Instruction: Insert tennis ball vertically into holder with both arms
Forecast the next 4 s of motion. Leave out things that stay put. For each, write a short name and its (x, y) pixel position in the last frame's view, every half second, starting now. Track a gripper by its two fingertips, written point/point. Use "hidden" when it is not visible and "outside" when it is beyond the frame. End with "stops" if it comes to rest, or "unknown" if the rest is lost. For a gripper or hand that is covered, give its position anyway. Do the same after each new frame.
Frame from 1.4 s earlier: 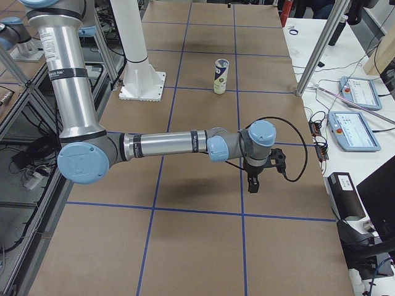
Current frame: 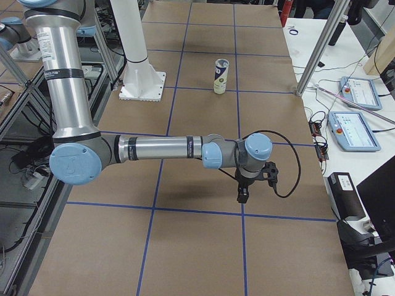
robot's left gripper: outside/(225, 0) outside/(221, 1) outside/(220, 1) outside/(217, 2) outside/(218, 2) stops

